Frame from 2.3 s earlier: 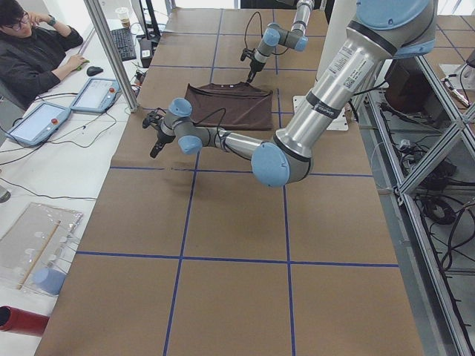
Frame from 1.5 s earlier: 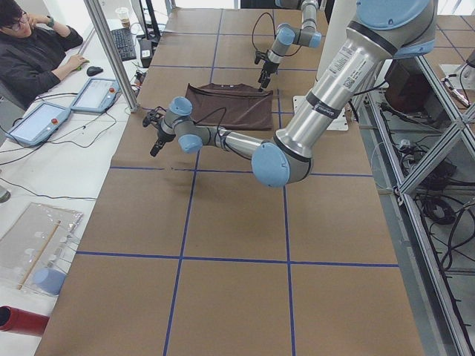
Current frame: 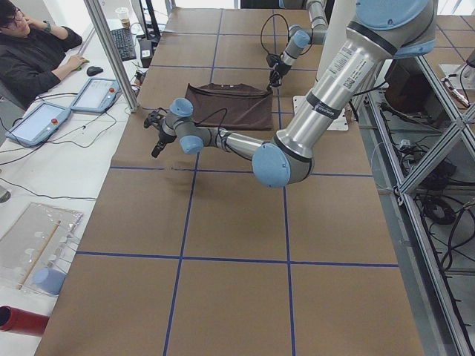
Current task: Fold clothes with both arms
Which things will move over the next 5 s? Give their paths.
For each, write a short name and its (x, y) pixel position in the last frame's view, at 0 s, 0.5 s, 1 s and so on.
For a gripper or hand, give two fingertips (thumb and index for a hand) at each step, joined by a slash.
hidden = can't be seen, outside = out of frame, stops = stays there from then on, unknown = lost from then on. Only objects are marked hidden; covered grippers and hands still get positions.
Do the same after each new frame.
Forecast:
robot's left gripper: (155, 156)/(164, 144) (155, 157)/(164, 144) (156, 156)/(165, 143) (174, 145)/(181, 131) (224, 130)/(226, 114) (259, 124)/(257, 113) (271, 125)/(268, 116) (274, 125)/(271, 117) (273, 122)/(273, 119) (273, 119)/(273, 119) (273, 117)/(273, 117)
robot's right gripper: (268, 90)/(268, 90) (271, 86)/(271, 86) (273, 87)/(272, 84) (272, 77)/(271, 72) (264, 69)/(266, 66) (256, 66)/(259, 64) (255, 66)/(258, 64) (255, 66)/(258, 64) (255, 67)/(258, 64) (253, 74)/(258, 70) (255, 88)/(260, 81)

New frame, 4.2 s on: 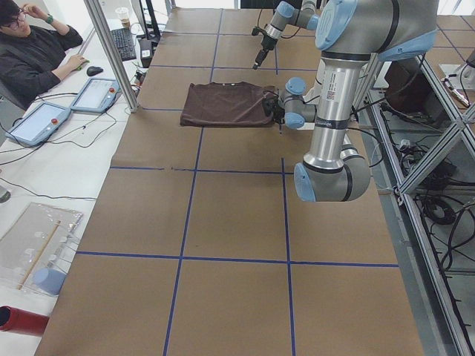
dark brown shirt: (229, 105) (229, 105) (229, 105) (229, 105) (229, 105) (229, 105) (229, 105) (233, 105) (237, 105) stops
robot's left gripper: (273, 120)/(273, 120) (273, 118)/(273, 118) (273, 117)/(273, 117) (273, 117)/(273, 116) (273, 117)/(273, 116) (273, 117)/(273, 117) (273, 116)/(273, 116) (273, 115)/(273, 115) (279, 103)/(279, 103) (289, 87)/(289, 86) (280, 90)/(280, 90)
robot's right gripper: (254, 69)/(258, 66) (253, 80)/(259, 75) (257, 91)/(263, 84) (262, 94)/(267, 87) (262, 95)/(267, 87) (262, 96)/(267, 89) (263, 95)/(266, 91) (263, 94)/(264, 94) (263, 90)/(263, 90) (273, 71)/(274, 71) (269, 74)/(269, 74)

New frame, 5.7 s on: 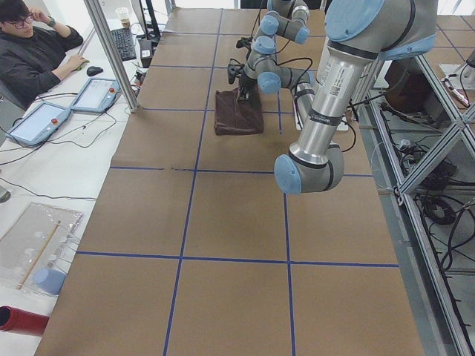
robot's left gripper: (239, 102)/(238, 102) (222, 116)/(222, 116) (220, 120)/(220, 120) (217, 124)/(219, 113) (218, 125)/(220, 111) (218, 125)/(220, 111) (218, 124)/(221, 110) (220, 127)/(222, 113) (220, 132)/(222, 119) (218, 138)/(220, 126) (198, 150)/(200, 138)
robot's right gripper: (242, 81)/(242, 81) (229, 91)/(229, 91) (225, 94)/(227, 93) (225, 98)/(231, 91) (235, 106)/(239, 97) (229, 108)/(231, 97) (202, 100)/(206, 89) (188, 89)/(194, 80) (193, 85)/(198, 77) stops

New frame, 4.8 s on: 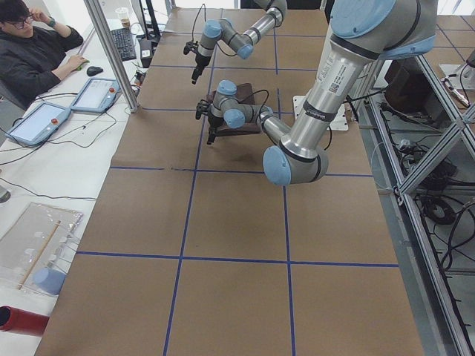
human hand on the left: (30, 17)/(25, 11) (30, 17)/(25, 11) (30, 17)/(25, 11) (31, 19)/(27, 16) (31, 21)/(30, 22) (31, 22)/(32, 27) (31, 22)/(32, 28) (31, 22)/(32, 28) (30, 20)/(31, 26) stops
robot's left gripper: (208, 144)/(210, 132) (190, 151)/(193, 139) (189, 141)/(194, 128) (192, 139)/(200, 126) (180, 162)/(194, 148) (181, 196)/(199, 180) (205, 245)/(217, 222) (236, 267)/(243, 241) (240, 261)/(246, 234) (236, 258)/(243, 232) (235, 257)/(242, 230)
robot's right gripper: (194, 84)/(200, 76) (195, 85)/(200, 76) (198, 79)/(202, 71) (211, 51)/(212, 42) (223, 22)/(221, 14) (242, 9)/(240, 2) (253, 9)/(252, 2) stops

